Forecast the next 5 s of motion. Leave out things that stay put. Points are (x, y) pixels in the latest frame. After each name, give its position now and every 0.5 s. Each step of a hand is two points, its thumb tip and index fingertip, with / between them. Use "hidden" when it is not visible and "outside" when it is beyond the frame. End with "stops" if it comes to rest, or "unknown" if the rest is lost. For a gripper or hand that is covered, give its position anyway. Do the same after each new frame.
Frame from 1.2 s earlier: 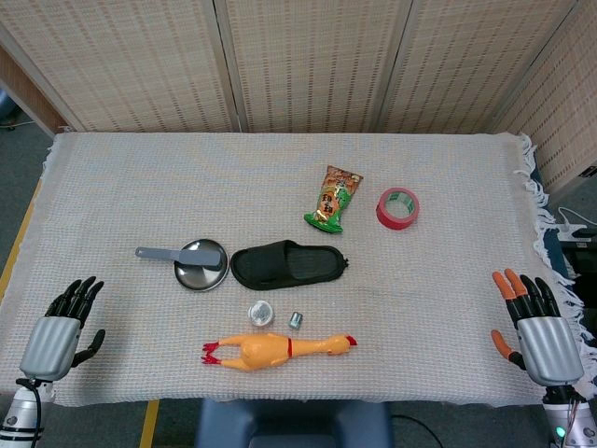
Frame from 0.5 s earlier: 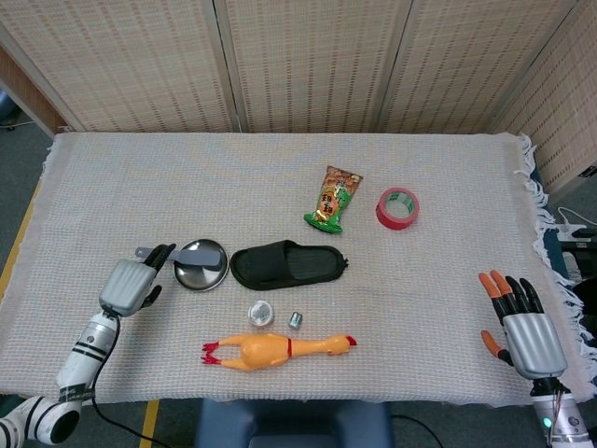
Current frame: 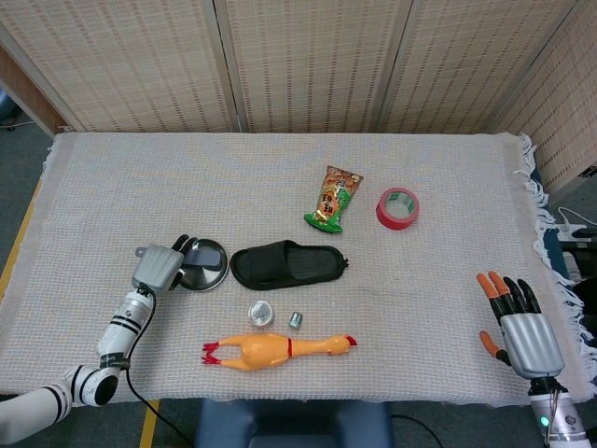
grey shoe brush: (178, 256) (178, 256) (177, 255) (175, 256) (180, 253) (192, 250) (215, 252) (230, 254) (227, 252) (228, 256) (215, 264)
left robot hand: (183, 274)/(197, 240) (194, 271)/(207, 245) (195, 269)/(207, 249) (194, 270)/(207, 248) (200, 267)/(212, 244) (216, 267)/(225, 240) (236, 268)/(246, 244) (248, 267)/(260, 247) (246, 265)/(257, 243) (248, 268)/(258, 247) (243, 274)/(252, 252)
right robot hand: (481, 333)/(479, 274) (479, 336)/(476, 278) (480, 337)/(477, 278) (469, 332)/(460, 275) (409, 304)/(387, 262) (353, 287)/(329, 260) (337, 286)/(314, 264) stops

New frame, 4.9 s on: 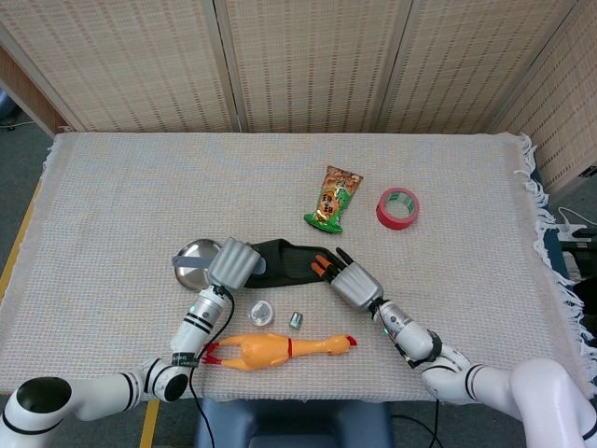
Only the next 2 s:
grey shoe brush: (219, 264) (200, 263) (173, 271) (173, 267) (178, 256)
left robot hand: (246, 274)/(256, 253) (228, 272)/(238, 248) (202, 276)/(211, 253) (202, 276)/(210, 254) (205, 273)/(214, 250)
right robot hand: (334, 286)/(312, 264) (336, 286)/(313, 265) (338, 286)/(312, 261) (346, 285)/(313, 252) (349, 282)/(316, 247)

